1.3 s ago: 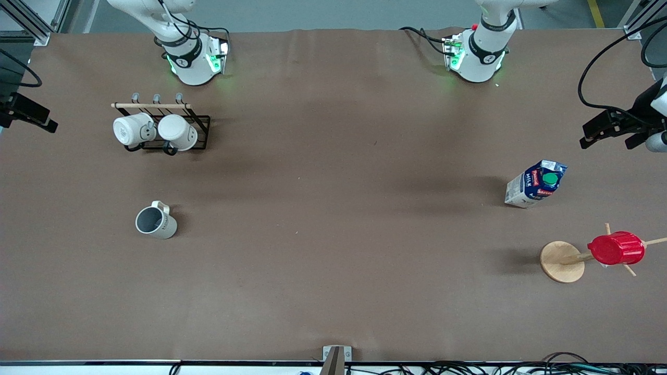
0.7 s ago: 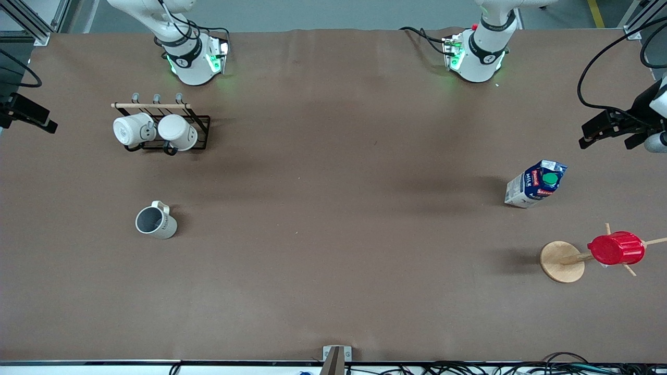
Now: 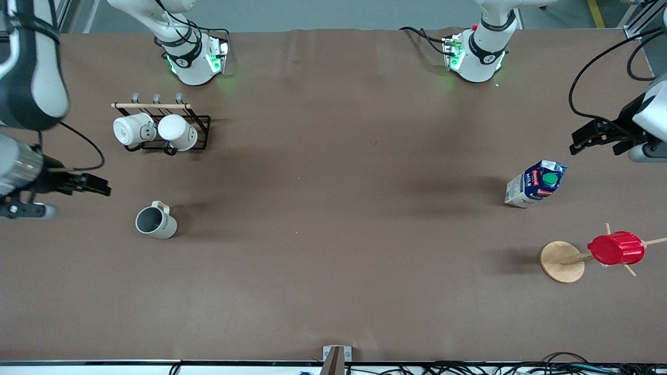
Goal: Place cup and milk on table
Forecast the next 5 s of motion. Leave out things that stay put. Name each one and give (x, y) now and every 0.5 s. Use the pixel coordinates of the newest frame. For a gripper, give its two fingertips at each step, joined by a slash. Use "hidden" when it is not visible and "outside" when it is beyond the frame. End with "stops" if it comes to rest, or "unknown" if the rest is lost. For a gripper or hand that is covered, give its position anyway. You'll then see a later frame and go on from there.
white mug with grey interior: (156, 221) (156, 221) (157, 221) (158, 222) (182, 221) (246, 219) (310, 205) (332, 191) stops
blue and white milk carton: (535, 184) (535, 184) (535, 184) (535, 184) (535, 184) (535, 184) (535, 187) (509, 193) (453, 197) (405, 191) (381, 184)
robot's left gripper: (572, 152)/(612, 152) (556, 167)/(592, 170) (542, 186)/(576, 189) (538, 188)/(570, 193) (536, 184)/(567, 189) (541, 180)/(560, 184) (548, 181)/(561, 183) (526, 189)/(539, 191) (460, 195)/(472, 196) (409, 184)/(422, 185) (382, 177)/(394, 179)
robot's right gripper: (75, 192)/(109, 193) (116, 217)/(146, 215) (125, 227)/(153, 225) (138, 228)/(150, 227) (151, 223)/(152, 223) (233, 221)/(234, 221) (301, 207)/(302, 207) (322, 188)/(324, 188) (319, 189)/(326, 189) (281, 190)/(311, 194) (175, 173)/(211, 185)

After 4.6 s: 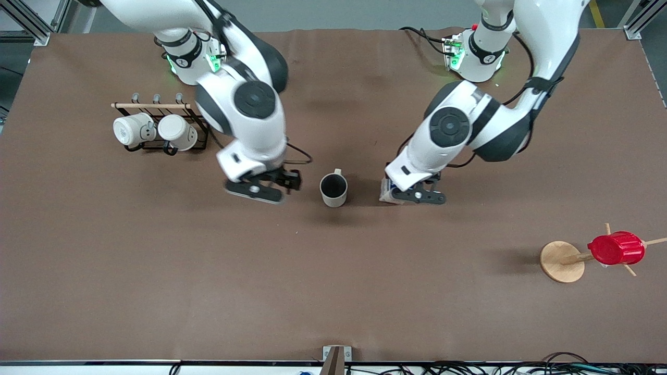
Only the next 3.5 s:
blue and white milk carton: (395, 189) (377, 183) (371, 184) stops
robot's left gripper: (400, 180)/(412, 182) (381, 177)/(392, 179) (373, 182)/(385, 182) (366, 180)/(378, 181) (367, 185)/(383, 186) (352, 182)/(384, 184) (392, 183)/(428, 182) (496, 180)/(534, 181)
robot's right gripper: (255, 183)/(288, 190) (133, 176)/(170, 189) (38, 151)/(79, 161) (28, 139)/(69, 147) (24, 140)/(66, 146) (22, 139)/(64, 146) (19, 139)/(61, 146) (17, 138)/(58, 145)

